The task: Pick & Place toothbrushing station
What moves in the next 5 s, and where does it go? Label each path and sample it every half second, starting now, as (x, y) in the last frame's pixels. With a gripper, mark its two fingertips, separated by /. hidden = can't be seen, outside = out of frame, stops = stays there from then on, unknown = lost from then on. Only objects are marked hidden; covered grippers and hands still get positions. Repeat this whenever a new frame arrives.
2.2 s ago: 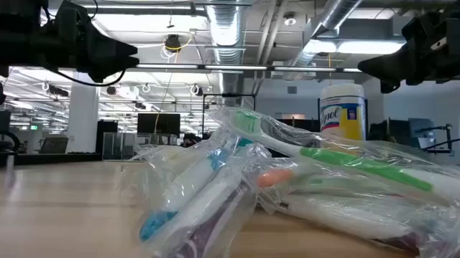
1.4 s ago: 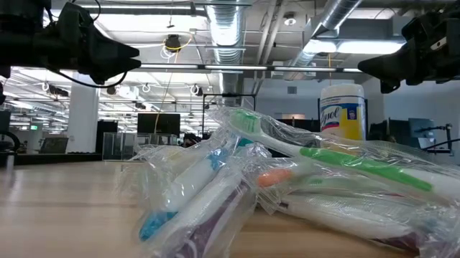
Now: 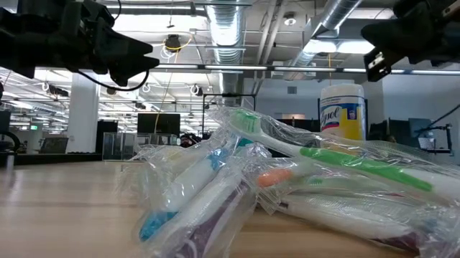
wrapped green and white toothbrush: (351, 160) (351, 160) (351, 160) (351, 160) (351, 160) (351, 160) (351, 160) (353, 161) (351, 166) (309, 127) (266, 87)
wrapped blue and white toothbrush: (192, 182) (192, 182) (192, 182) (192, 182) (192, 182) (192, 182) (192, 182) (192, 182) (182, 181) stops
wrapped purple and white toothbrush: (210, 209) (210, 209) (210, 209) (210, 209) (210, 209) (210, 209) (210, 209) (210, 209) (196, 209) stops
wrapped orange and white toothbrush: (300, 170) (300, 170) (300, 170) (300, 170) (300, 170) (300, 170) (300, 170) (300, 170) (285, 177) (287, 175) (289, 172)
robot's right gripper: (363, 30)/(362, 31) (353, 34)/(351, 35) (324, 69)/(316, 78) (311, 74)/(290, 97) (296, 86)/(272, 117) (297, 97)/(279, 122) (300, 119)/(282, 142) (292, 127)/(277, 148) (281, 154)/(276, 161) (263, 126)/(263, 126) (210, 31)/(210, 31)

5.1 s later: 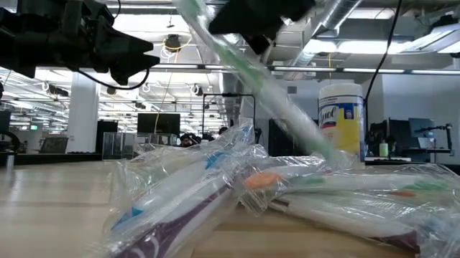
wrapped green and white toothbrush: (258, 80) (208, 65) (186, 55) (184, 48) (187, 51) (185, 54) (184, 54) (185, 57) (183, 64) (169, 80) (153, 87)
robot's left gripper: (160, 60)/(154, 48) (160, 56)/(154, 43) (160, 52)/(154, 38) (165, 53)/(160, 38) (189, 55)/(183, 40) (188, 47)/(182, 31) (186, 38)/(185, 34) (186, 39)/(186, 38) (187, 52)/(187, 51) (169, 64)/(169, 63) (147, 70)/(147, 70)
robot's right gripper: (209, 28)/(209, 28) (190, 20)/(190, 20) (183, 21)/(183, 21) (183, 21)/(183, 21) (183, 24)/(183, 24) (184, 24)/(184, 24) (182, 27)/(182, 27) (182, 28)/(183, 28) (194, 39)/(196, 42) (203, 49)/(205, 52) (204, 51)/(206, 54)

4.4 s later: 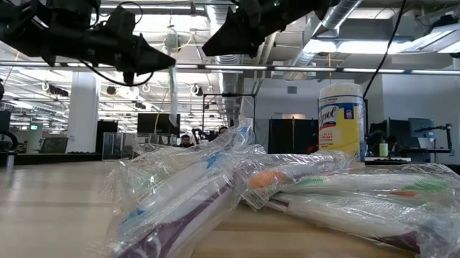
wrapped green and white toothbrush: (172, 79) (156, 85) (140, 92) (125, 98) (122, 104) (125, 117) (124, 126) (128, 132) stops
robot's left gripper: (174, 64)/(174, 64) (150, 68)/(150, 68) (136, 78)/(137, 78) (126, 83)/(127, 83) (124, 90)/(125, 90) (128, 103)/(129, 103) (126, 111)/(128, 111) (122, 113)/(130, 114) (121, 111)/(132, 112) (152, 93)/(157, 89) (161, 78)/(158, 70)

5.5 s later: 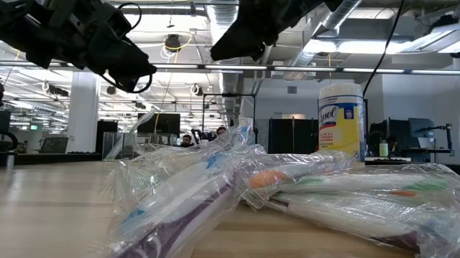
wrapped blue and white toothbrush: (180, 181) (180, 181) (180, 181) (180, 181) (182, 171) (187, 145) (188, 153) (181, 168) (174, 159) (170, 144) (172, 128)
wrapped purple and white toothbrush: (193, 208) (193, 208) (193, 208) (193, 208) (191, 208) (185, 207) (178, 206) (166, 206) (156, 205) (149, 204) (149, 204)
robot's left gripper: (155, 70)/(147, 60) (155, 65)/(147, 55) (156, 63)/(148, 53) (156, 63)/(149, 53) (156, 63)/(149, 53) (156, 63)/(149, 53) (156, 63)/(149, 53) (156, 63)/(149, 53) (156, 63)/(149, 53) (156, 63)/(149, 53) (157, 61)/(150, 49)
robot's right gripper: (212, 53)/(212, 56) (245, 56)/(241, 61) (245, 85)/(241, 88) (235, 85)/(232, 88) (243, 106)/(237, 110) (251, 124)/(234, 129) (252, 132)/(236, 137) (267, 142)/(251, 146) (277, 149)/(268, 150) (277, 148)/(277, 148) (252, 109)/(252, 109)

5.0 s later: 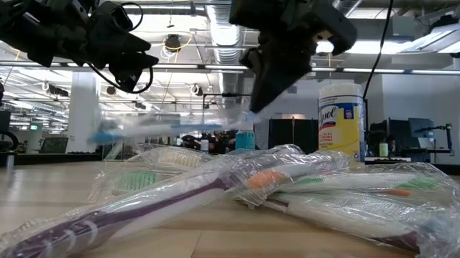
wrapped blue and white toothbrush: (172, 128) (163, 61) (159, 45) (155, 43) (156, 44) (163, 48) (166, 49) (169, 56) (176, 70) (179, 68) (160, 68)
robot's left gripper: (157, 61)/(150, 49) (157, 58)/(152, 44) (161, 68)/(157, 53) (173, 60)/(168, 43) (178, 63)/(174, 45) (195, 54)/(190, 34) (199, 55)/(195, 37) (200, 54)/(200, 52) (200, 52)/(200, 51) (197, 56)/(197, 55) (171, 58)/(170, 57)
robot's right gripper: (252, 109)/(252, 109) (227, 54)/(227, 54) (217, 36)/(217, 36) (214, 34)/(214, 34) (214, 34)/(214, 34) (214, 34)/(214, 34) (214, 34)/(214, 34) (213, 34)/(213, 34) (219, 32)/(216, 29) (242, 14)/(240, 14) (257, 10)/(257, 12)

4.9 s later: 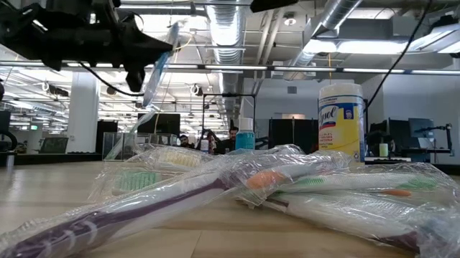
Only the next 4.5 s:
wrapped blue and white toothbrush: (160, 65) (157, 80) (148, 85) (134, 93) (125, 95) (123, 101) (123, 112) (122, 124) (122, 128) (122, 128)
robot's left gripper: (173, 53)/(173, 52) (162, 66)/(162, 66) (151, 71)/(152, 71) (138, 78)/(138, 78) (127, 83)/(127, 83) (128, 85)/(128, 85) (131, 94)/(131, 94) (130, 111)/(131, 111) (129, 116)/(131, 116) (128, 117)/(130, 117)
robot's right gripper: (253, 8)/(252, 10) (266, 36)/(266, 38) (268, 55)/(268, 57) (270, 62)/(271, 65) (270, 61)/(270, 64) (267, 57)/(268, 59) stops

